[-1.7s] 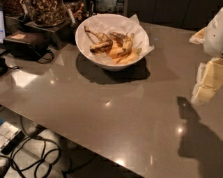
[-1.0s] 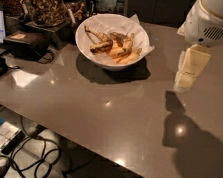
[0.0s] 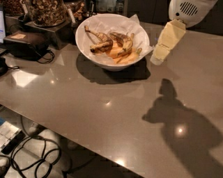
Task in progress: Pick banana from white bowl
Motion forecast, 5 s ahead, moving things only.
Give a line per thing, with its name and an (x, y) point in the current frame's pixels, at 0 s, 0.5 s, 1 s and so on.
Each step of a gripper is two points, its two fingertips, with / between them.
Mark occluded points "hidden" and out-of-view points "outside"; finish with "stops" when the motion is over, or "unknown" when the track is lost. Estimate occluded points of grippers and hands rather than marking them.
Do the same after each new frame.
robot gripper: (155, 63)/(171, 17) (147, 58)/(166, 15) (136, 50)/(159, 13) (126, 42)/(152, 12) (119, 37)/(149, 13) (116, 37)/(147, 15) (114, 38)/(145, 17) (112, 38)/(144, 19) (111, 35)/(144, 19) (109, 33)/(143, 19) (108, 32)/(143, 21)

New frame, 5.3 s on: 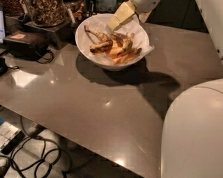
robot gripper: (108, 32)/(143, 22) (109, 31)/(144, 23) (110, 32)/(145, 24) (112, 33)/(145, 25) (112, 33)/(145, 26) (113, 34)/(144, 26) (113, 34)/(143, 27) (113, 36)/(140, 29) (115, 38)/(139, 32) (116, 40)/(136, 35) (118, 43)/(133, 38)

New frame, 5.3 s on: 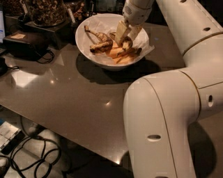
brown-spotted overripe banana: (123, 42) (123, 42) (122, 41) (122, 41) (122, 42) (121, 37) (120, 36) (119, 35) (116, 34) (115, 32) (111, 32)
robot gripper: (119, 44)/(131, 40) (118, 44)/(129, 39) (118, 43)/(126, 38) (118, 44)/(126, 39) (117, 44)/(125, 39) (117, 39)/(125, 34) (116, 37)/(124, 33) (115, 37)/(123, 32) (113, 35)/(121, 30) (110, 34)/(118, 29) (107, 34)/(115, 28)

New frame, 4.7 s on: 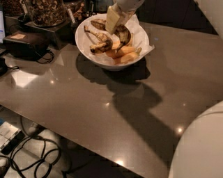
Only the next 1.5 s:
brown-spotted overripe banana: (114, 32) (109, 32) (105, 33) (102, 33)
robot gripper: (110, 34)/(118, 28) (105, 34)/(113, 29) (100, 35)/(109, 29) (97, 35)/(106, 29)

